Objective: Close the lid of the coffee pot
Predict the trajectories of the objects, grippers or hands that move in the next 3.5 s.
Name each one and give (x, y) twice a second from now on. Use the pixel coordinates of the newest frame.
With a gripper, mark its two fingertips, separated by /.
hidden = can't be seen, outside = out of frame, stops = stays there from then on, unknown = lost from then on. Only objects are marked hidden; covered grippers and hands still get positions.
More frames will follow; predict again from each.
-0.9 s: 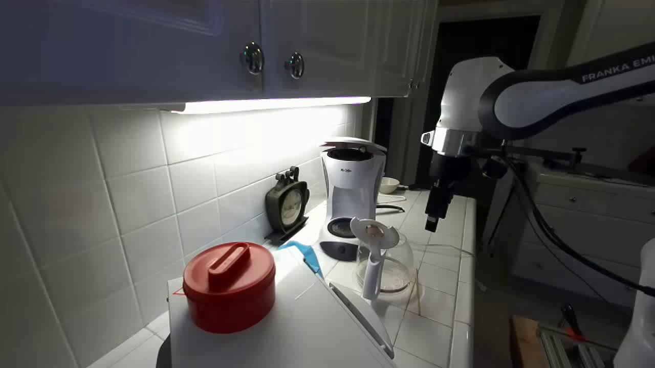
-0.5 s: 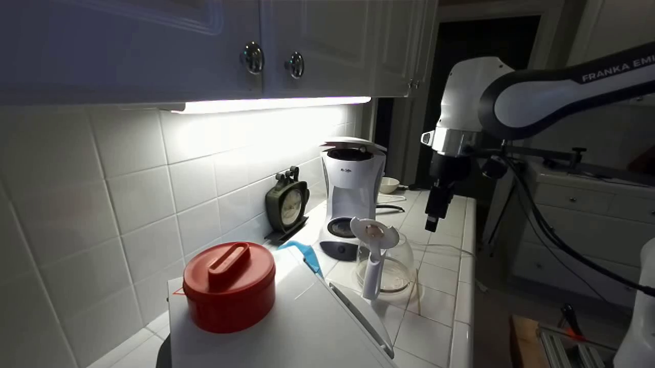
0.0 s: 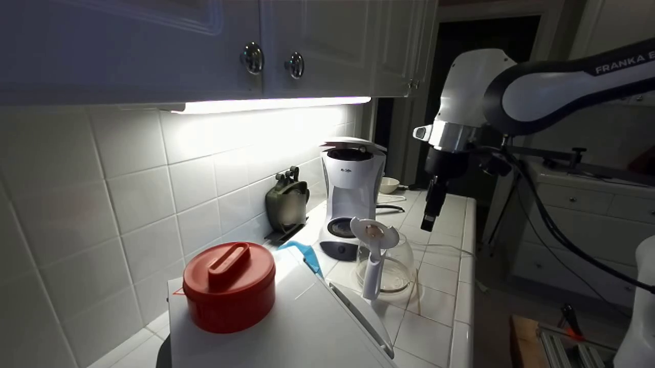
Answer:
gripper: (429, 214)/(425, 228) (418, 213)/(420, 227) (404, 217)/(408, 231) (396, 220)/(399, 235) (390, 217)/(392, 231) (393, 205)/(392, 221) (401, 196)/(397, 214) (408, 200)/(401, 217)

